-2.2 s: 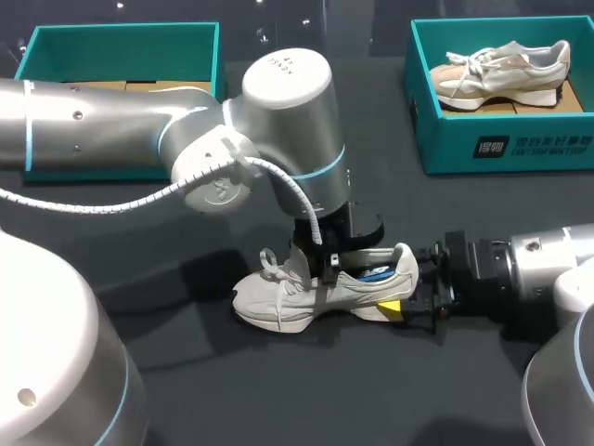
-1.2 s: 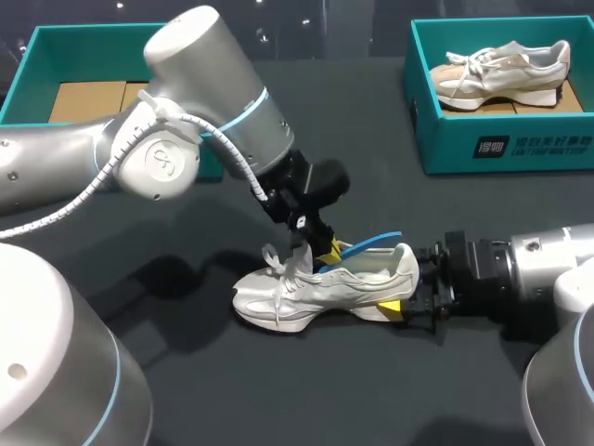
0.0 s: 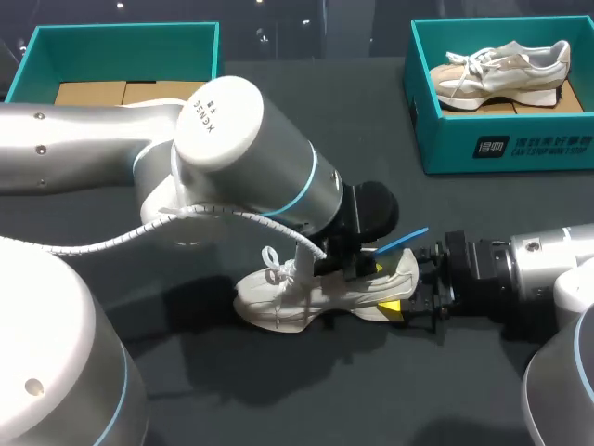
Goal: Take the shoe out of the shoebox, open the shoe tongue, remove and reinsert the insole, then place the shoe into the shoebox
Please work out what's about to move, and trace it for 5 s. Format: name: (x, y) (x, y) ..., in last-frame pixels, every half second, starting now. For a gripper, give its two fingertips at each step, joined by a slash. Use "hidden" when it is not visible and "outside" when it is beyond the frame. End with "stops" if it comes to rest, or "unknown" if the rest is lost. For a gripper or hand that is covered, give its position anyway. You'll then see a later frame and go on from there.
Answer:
blue and black insole: (347, 263) (348, 264) (348, 264) (353, 257) (372, 239) (380, 219) (371, 201) (372, 193) (349, 193) (323, 195) (305, 201)
robot's left gripper: (372, 244)/(376, 269) (376, 248)/(380, 271) (375, 251)/(379, 271) (385, 252)/(386, 255) (403, 231)/(404, 233) (418, 216)/(419, 218) (398, 190)/(399, 192) (400, 183)/(400, 185) (374, 173)/(374, 175) (341, 166)/(341, 168) (316, 179)/(316, 181)

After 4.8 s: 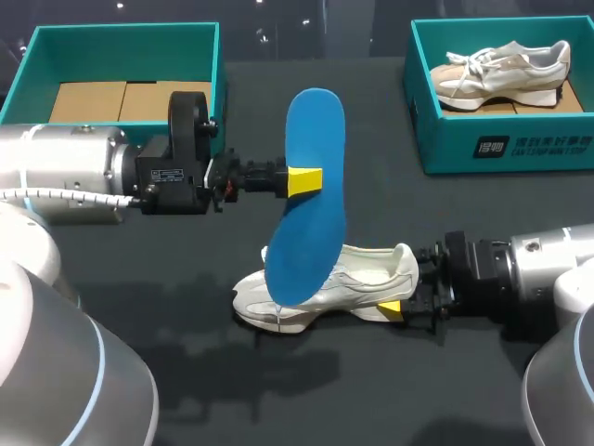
robot's right gripper: (379, 309)/(379, 272) (379, 308)/(380, 272) (392, 312)/(394, 272) (400, 311)/(405, 269) (404, 315)/(405, 271) (415, 303)/(417, 260) (410, 306)/(413, 262) (391, 287)/(394, 242) (374, 274)/(374, 232) (361, 275)/(362, 244) (354, 273)/(354, 260)

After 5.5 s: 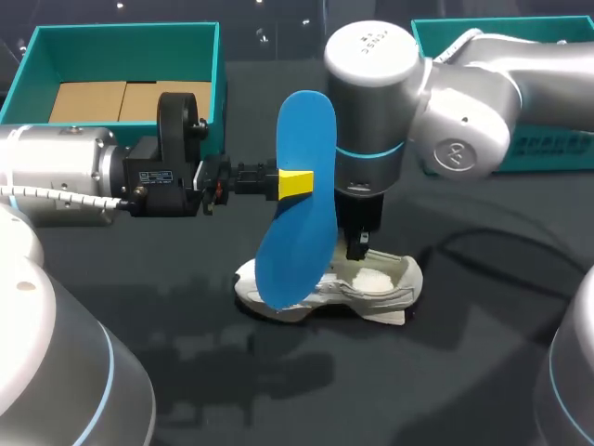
white sneaker: (329, 284) (321, 264) (328, 262) (342, 265) (352, 268) (349, 270) (348, 273) stops
robot's right gripper: (354, 265)/(354, 263) (351, 254)/(352, 252) (356, 253)/(357, 252) (363, 261)/(366, 260) (366, 268)/(368, 268) (363, 272)/(366, 272) (362, 282)/(365, 282) (349, 279)/(377, 281) (358, 258)/(402, 269) (374, 216)/(406, 241) (391, 212)/(412, 245)

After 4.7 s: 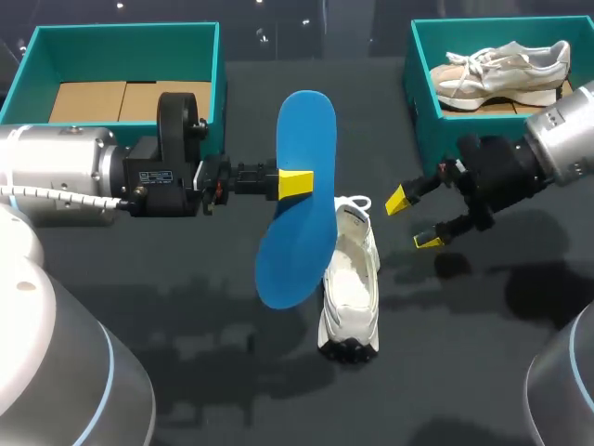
blue and black insole: (299, 203) (299, 203) (297, 172) (302, 149) (310, 144) (325, 148) (334, 155) (338, 156) (346, 155) (354, 157) (354, 159)
robot's left gripper: (312, 180)/(312, 181) (312, 180)/(312, 181) (306, 162)/(307, 164) (315, 145)/(315, 149) (320, 149)/(320, 153) (334, 147)/(333, 151) (348, 171)/(347, 174) (346, 170)/(345, 173) (359, 172)/(358, 175) (368, 176)/(367, 178) (368, 178)/(367, 180)
robot's right gripper: (387, 213)/(412, 242) (392, 197)/(409, 234) (394, 175)/(405, 218) (391, 167)/(396, 211) (399, 135)/(397, 183) (400, 133)/(395, 180) (390, 117)/(384, 160) (381, 123)/(376, 160) (368, 133)/(363, 165) (357, 139)/(356, 162) (354, 144)/(354, 162)

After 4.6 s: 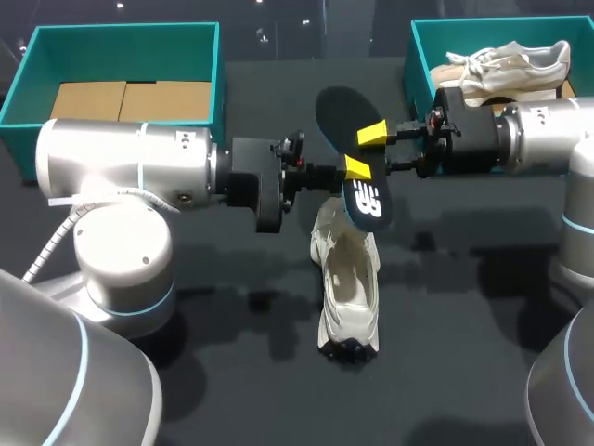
blue and black insole: (355, 158) (354, 160) (355, 160) (355, 158) (360, 167) (360, 175) (358, 183) stops
robot's left gripper: (368, 177)/(368, 179) (367, 179)/(367, 181) (369, 179)/(368, 181) (368, 178)/(366, 184) (333, 146)/(317, 189) (310, 134)/(288, 184) (296, 111)/(258, 154) (304, 91)/(260, 132) (331, 61)/(276, 90) (349, 56)/(288, 66) (361, 63)/(300, 59)
robot's right gripper: (357, 141)/(355, 161) (354, 143)/(354, 162) (351, 148)/(351, 160) (348, 153)/(348, 155) (355, 166)/(354, 168) (354, 168)/(354, 171) (351, 179)/(351, 181) stops

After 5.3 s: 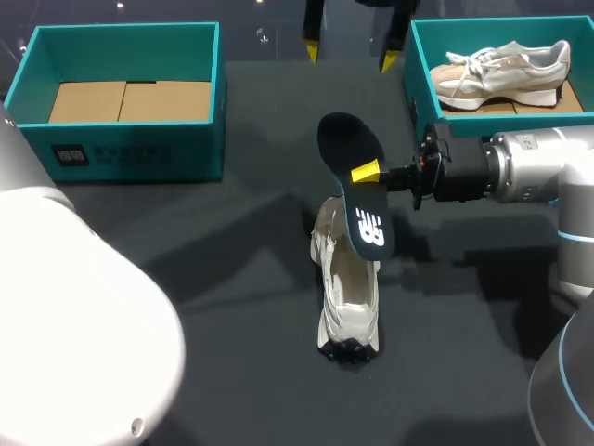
blue and black insole: (358, 184) (358, 184) (358, 184) (358, 184) (358, 184) (358, 184) (357, 182) (355, 180) (347, 178) stops
robot's left gripper: (376, 69)/(316, 62) (398, 75)/(337, 73) (379, 79)/(316, 89) (352, 89)/(296, 117) (333, 94)/(287, 129) (326, 108)/(290, 146) (326, 131)/(300, 169) (329, 130)/(316, 169) (338, 140)/(330, 173) (349, 143)/(345, 160) (352, 148)/(350, 159)
robot's right gripper: (351, 179)/(350, 181) (351, 179)/(350, 181) (351, 179)/(351, 181) (351, 179)/(351, 181) (351, 179)/(351, 181) (351, 179)/(351, 181) (351, 178)/(351, 180) (347, 174)/(347, 177) (341, 171)/(341, 173) stops

